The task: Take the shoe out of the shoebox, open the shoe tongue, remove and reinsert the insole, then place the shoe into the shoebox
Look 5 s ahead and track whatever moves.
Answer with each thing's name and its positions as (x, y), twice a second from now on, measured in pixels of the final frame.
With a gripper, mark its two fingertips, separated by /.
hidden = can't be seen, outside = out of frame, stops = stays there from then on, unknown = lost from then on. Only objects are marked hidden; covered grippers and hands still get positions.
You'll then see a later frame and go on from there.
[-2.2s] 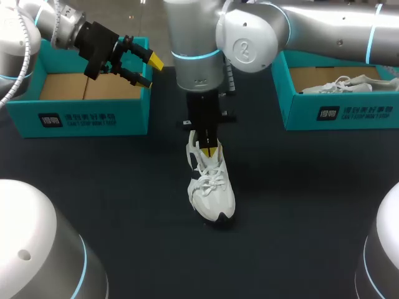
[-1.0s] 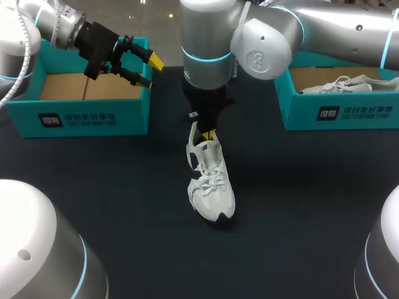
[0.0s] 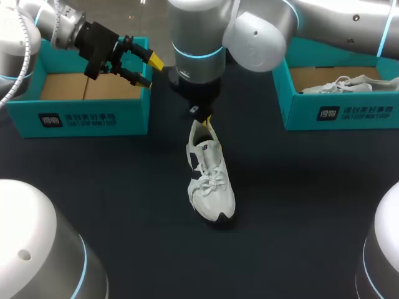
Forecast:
white sneaker: (210, 173) (210, 173) (210, 173) (210, 173) (210, 173) (210, 173) (210, 173) (214, 171) (218, 166) (225, 151) (231, 135)
robot's right gripper: (203, 124)/(203, 124) (199, 125)/(199, 125) (201, 118)/(201, 118) (202, 121)/(201, 107) (202, 124)/(199, 107) (201, 132)/(197, 116) (202, 135)/(199, 122) (203, 135)/(201, 127) (203, 134)/(203, 131) (211, 116)/(210, 113) (215, 89)/(214, 86)

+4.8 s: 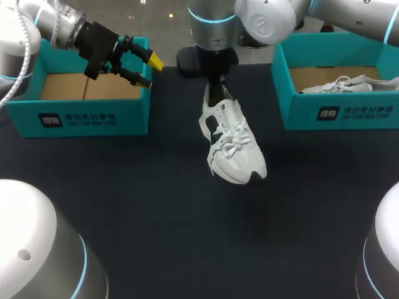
white sneaker: (231, 138) (231, 131) (230, 123) (258, 106) (287, 95) (304, 87) (321, 78) (331, 72) (339, 67) (350, 63) (364, 57)
robot's right gripper: (215, 99)/(214, 96) (214, 80)/(213, 77) (214, 81)/(213, 77) (246, 60)/(245, 57) (269, 55)/(268, 52) (269, 56)/(269, 53) (299, 41)/(299, 38) (324, 32)/(324, 29) (326, 30)/(326, 27) (341, 26)/(340, 24) (365, 23)/(365, 20)

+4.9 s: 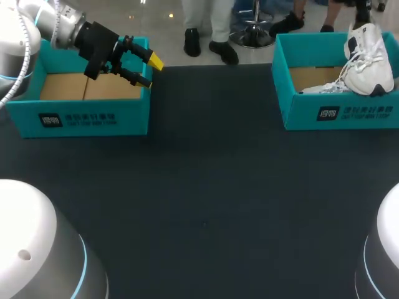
white sneaker: (368, 59) (348, 46) (338, 40) (337, 39) (338, 38) (341, 37) (343, 44) (343, 51) (342, 59) (341, 65) (340, 69)
robot's right gripper: (362, 24)/(363, 21) (370, 20)/(372, 18) (378, 21)/(381, 19) (380, 23)/(384, 22) (382, 27)/(386, 26) (389, 30)/(393, 29) (390, 36)/(394, 36) (390, 45)/(393, 44) (388, 52)/(391, 51) (385, 58)/(389, 58) (384, 67)/(387, 66)

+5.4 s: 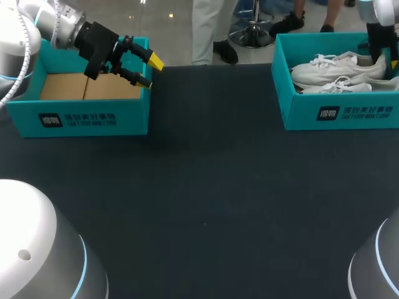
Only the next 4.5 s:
robot's left gripper: (161, 68)/(151, 85) (161, 68)/(151, 85) (161, 68)/(151, 85) (161, 68)/(151, 85) (161, 68)/(151, 85) (162, 61)/(150, 81) (162, 51)/(148, 81) (157, 52)/(146, 83) (156, 49)/(146, 82) (148, 36)/(146, 71)
robot's right gripper: (382, 69)/(391, 67) (372, 61)/(397, 57) (366, 45)/(396, 41) (363, 34)/(394, 31) (362, 32)/(394, 30) (359, 37)/(391, 34) (353, 48)/(385, 45) (355, 54)/(388, 50) stops

